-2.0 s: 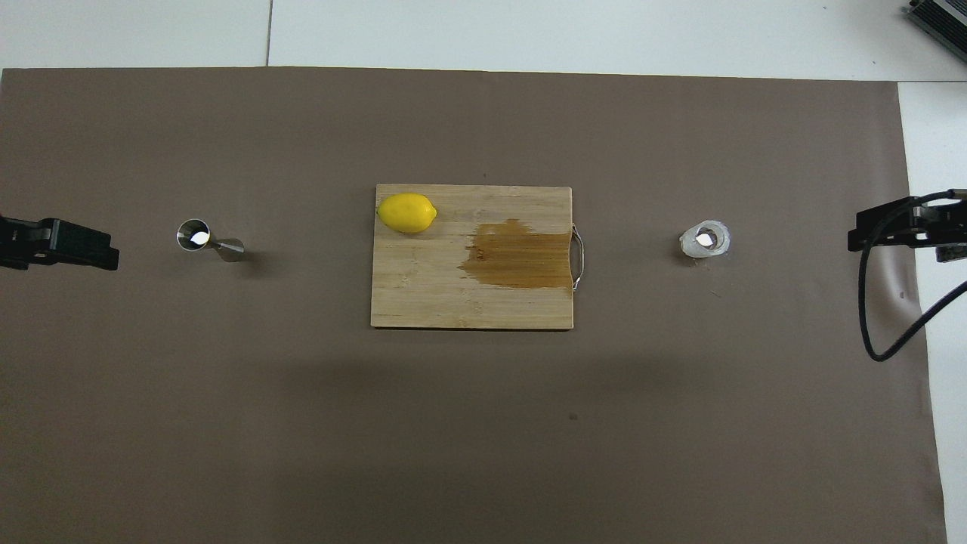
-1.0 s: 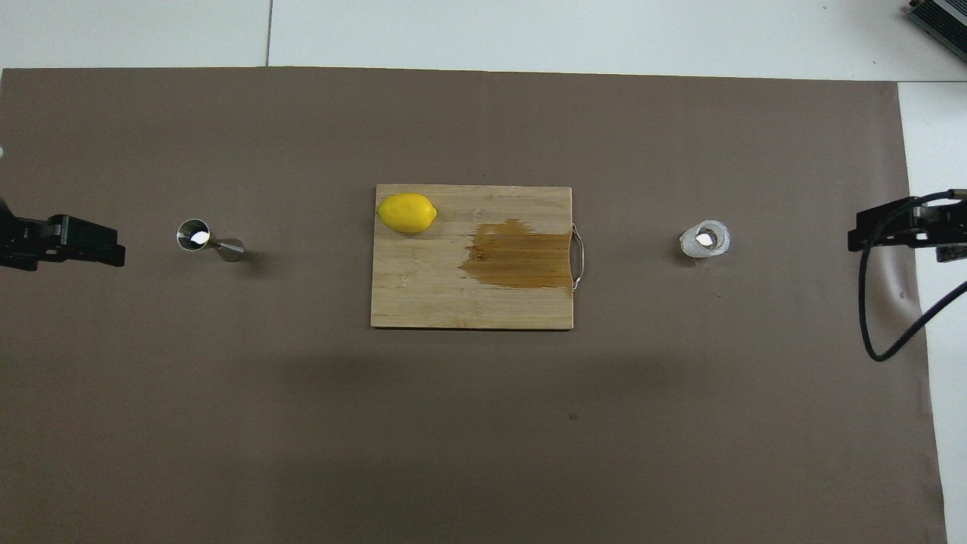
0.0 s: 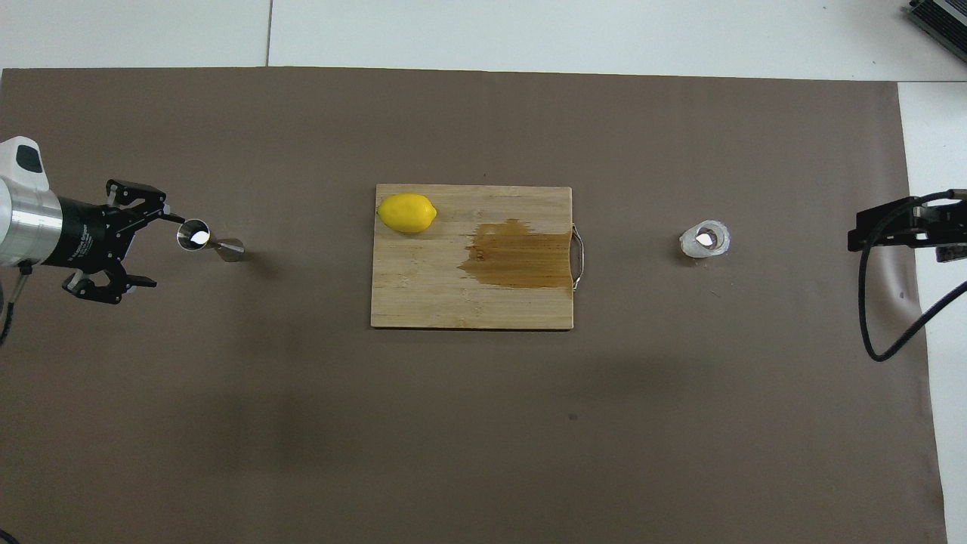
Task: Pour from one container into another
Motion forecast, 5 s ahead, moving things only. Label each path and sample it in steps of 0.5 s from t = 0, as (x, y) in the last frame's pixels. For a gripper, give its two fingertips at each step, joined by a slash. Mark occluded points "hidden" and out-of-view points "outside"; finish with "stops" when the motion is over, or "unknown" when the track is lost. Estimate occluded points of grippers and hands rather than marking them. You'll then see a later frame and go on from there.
robot's left gripper: (175, 219)/(148, 277) (141, 200)/(167, 258) (131, 213)/(175, 252) (146, 227)/(194, 256) (156, 225)/(207, 249) (164, 227)/(215, 249) (173, 228)/(219, 247) (178, 229)/(217, 244) stops

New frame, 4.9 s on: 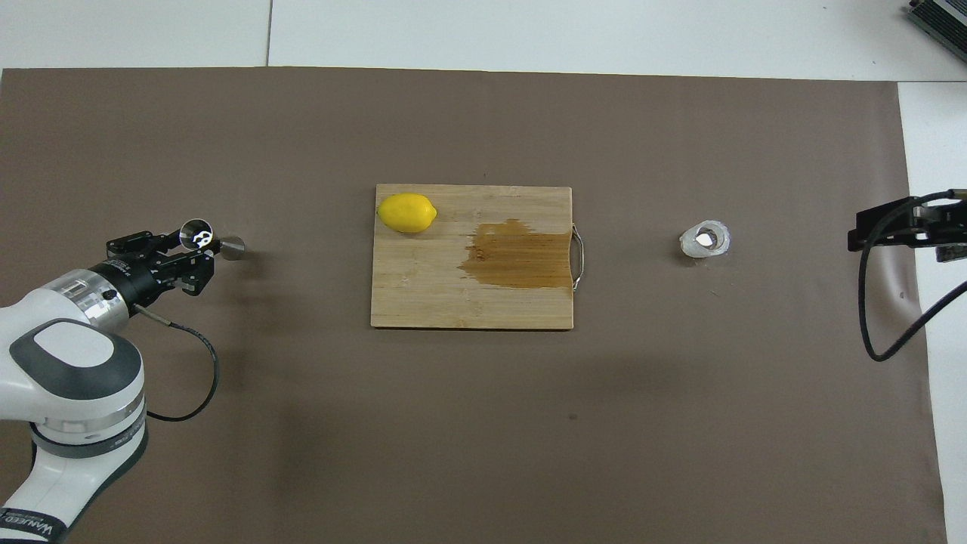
steel jigger: (212, 240) (213, 236) (216, 225) (242, 208) (290, 193) (354, 198) (414, 204) (462, 209) (502, 230) (519, 246) (525, 261)
robot's left gripper: (184, 230)/(212, 241) (184, 226)/(212, 237) (188, 214)/(214, 226) (216, 198)/(243, 212) (263, 181)/(290, 195) (327, 183)/(353, 200) (394, 194)/(422, 211) (448, 199)/(475, 218) (492, 220)/(517, 241) (509, 235)/(532, 256) (516, 250)/(538, 271)

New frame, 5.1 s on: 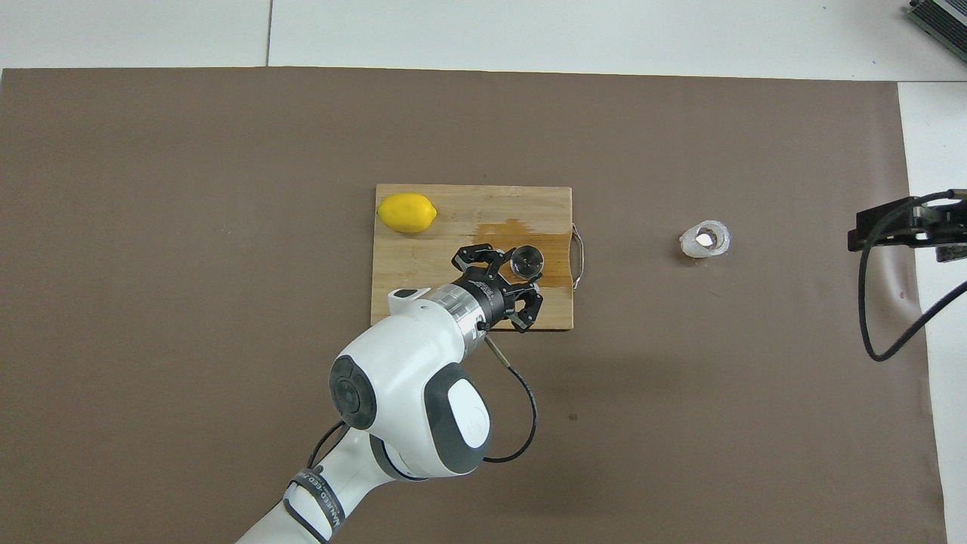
robot's left gripper: (515, 250)/(537, 272) (515, 251)/(536, 273) (516, 251)/(537, 273) (515, 249)/(538, 273) (507, 242)/(543, 280) (504, 232)/(546, 276) (478, 205)/(513, 257) (454, 198)/(470, 261) (415, 195)/(420, 259) (370, 191)/(361, 256) (257, 186)/(228, 250)

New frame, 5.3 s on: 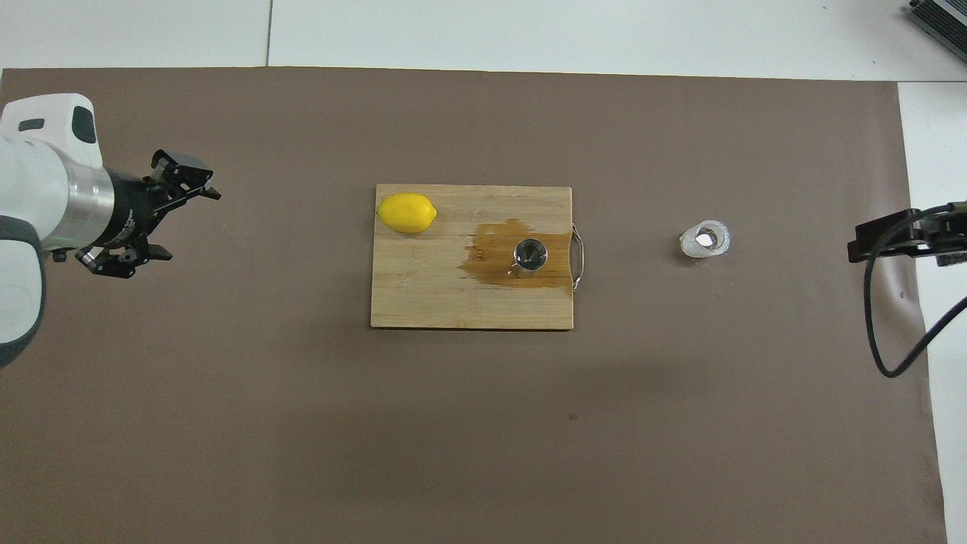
small clear glass: (704, 239) (704, 239) (704, 239) (704, 239) (704, 239) (704, 239) (704, 239) (690, 232) (644, 218) (607, 226) hidden
robot's left gripper: (207, 194)/(162, 248) (143, 208)/(77, 234) (96, 222)/(23, 235) (90, 223)/(8, 231) (115, 232)/(32, 235) (108, 241)/(24, 244) (109, 242)/(25, 245) (114, 243)/(32, 246) stops
robot's right gripper: (940, 255)/(856, 253) (921, 213)/(864, 254) (817, 194)/(797, 248) (750, 215)/(743, 267) (711, 220)/(706, 269) (704, 219)/(699, 268) (691, 225)/(688, 263) (688, 217)/(685, 243) (630, 208)/(626, 237) (605, 214)/(603, 245) (581, 217)/(581, 249)

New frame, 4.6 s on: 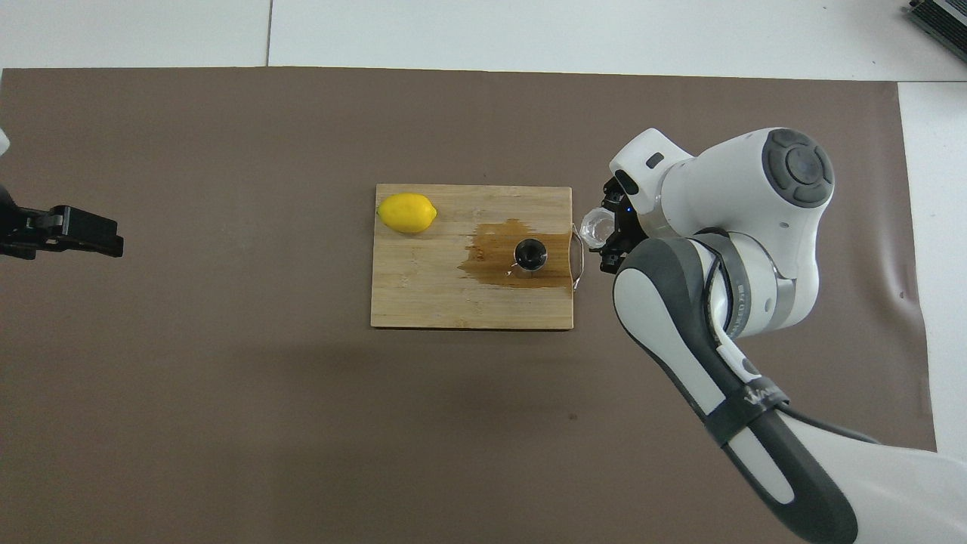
small clear glass: (598, 228) hidden hidden hidden hidden hidden hidden hidden hidden (583, 222) (632, 212)
robot's right gripper: (598, 216)/(596, 247) (576, 218)/(576, 250) (567, 217)/(568, 249) (555, 200)/(559, 233) (553, 210)/(559, 242) (553, 215)/(561, 246) (554, 216)/(561, 247) (556, 216)/(563, 247) (557, 216)/(562, 248) (563, 215)/(563, 247) (628, 190)/(623, 222)

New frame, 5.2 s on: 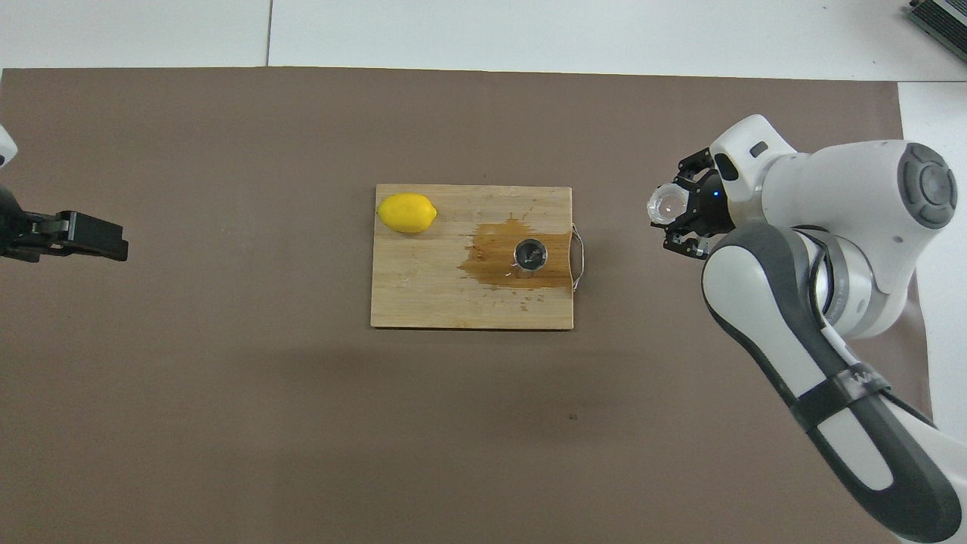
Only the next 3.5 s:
small clear glass: (668, 204) (708, 220) (706, 233) stops
robot's right gripper: (662, 191)/(655, 222) (701, 207)/(693, 235) (695, 223)/(688, 249) (704, 204)/(690, 255) (746, 221)/(725, 271) (796, 250)/(749, 284) (854, 284)/(785, 291) (906, 284)/(829, 290)

